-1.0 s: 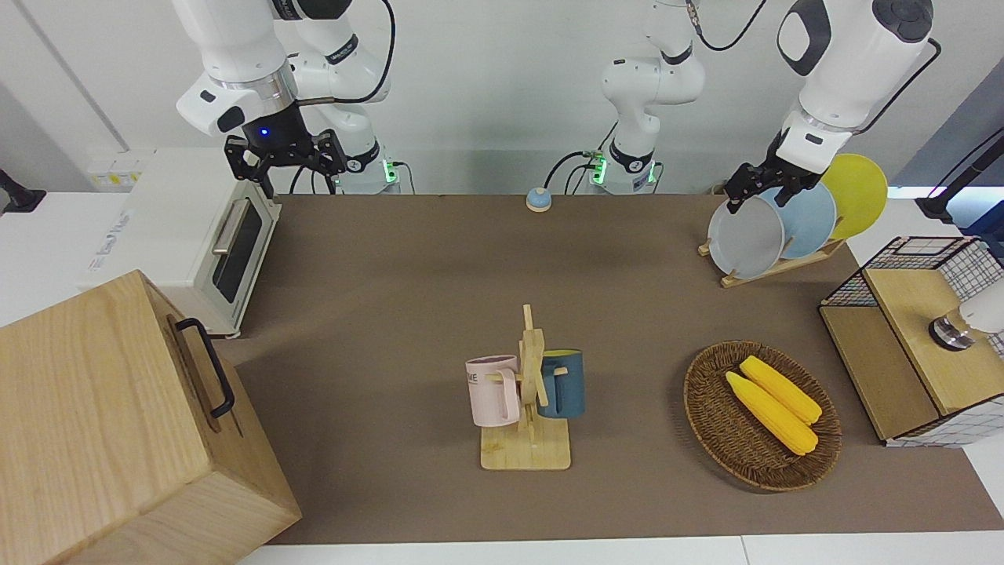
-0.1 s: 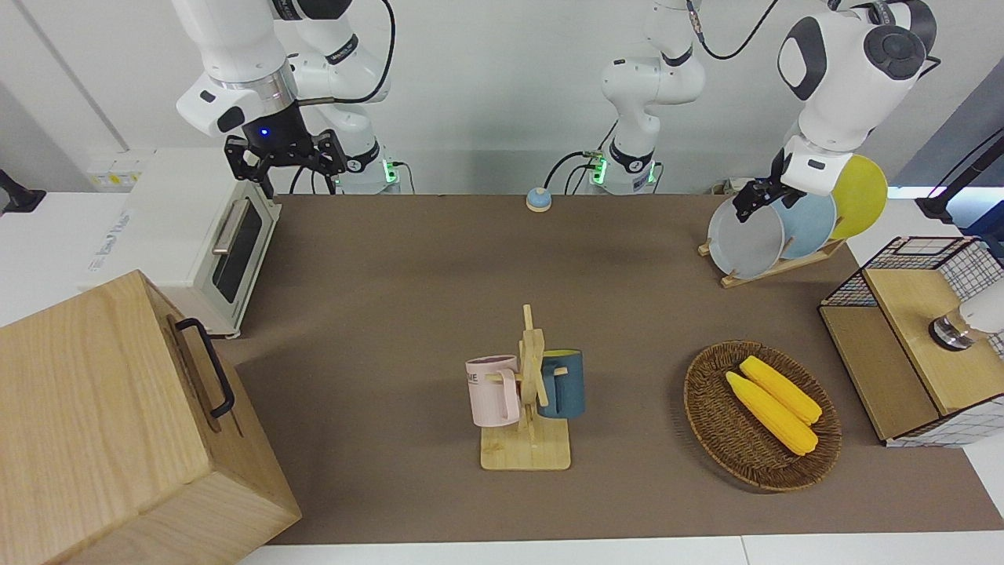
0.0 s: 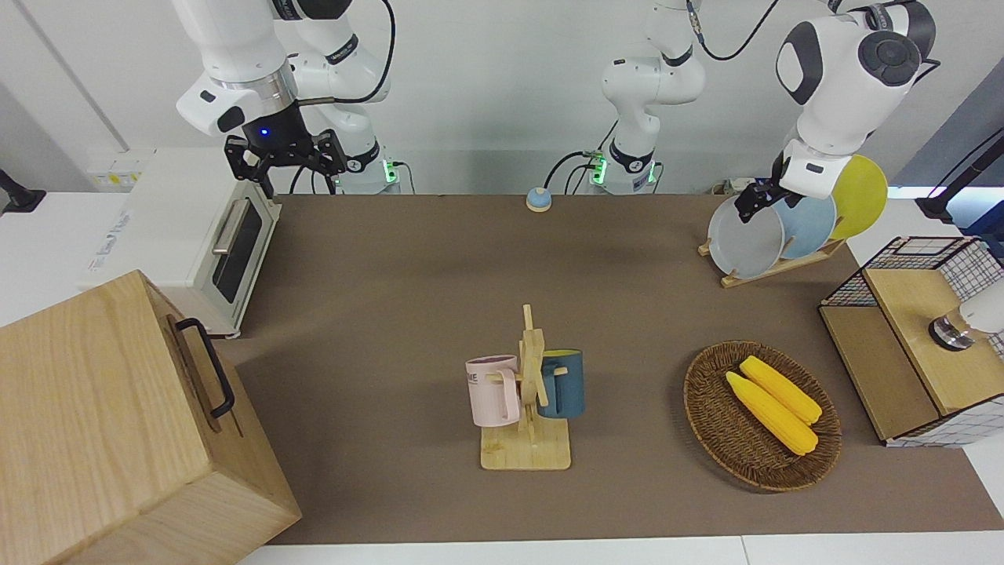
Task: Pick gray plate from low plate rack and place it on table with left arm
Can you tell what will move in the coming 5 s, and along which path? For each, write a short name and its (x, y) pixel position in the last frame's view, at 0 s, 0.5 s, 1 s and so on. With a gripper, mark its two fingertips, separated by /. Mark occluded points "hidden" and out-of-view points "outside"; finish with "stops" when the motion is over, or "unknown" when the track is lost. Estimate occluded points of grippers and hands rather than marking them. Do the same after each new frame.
gray plate: (745, 237) (745, 237) (745, 237) (745, 237) (751, 234) (745, 225) (701, 237) (669, 249) (651, 257) (629, 270) (629, 270)
robot's left gripper: (746, 218)/(788, 203) (754, 218)/(797, 201) (745, 222)/(787, 207) (760, 218)/(772, 214) (765, 216)/(772, 213) (769, 201)/(775, 199) (718, 208)/(723, 206) (681, 235)/(686, 234) (672, 237)/(677, 236) (645, 250)/(673, 241) (687, 250)/(722, 238)

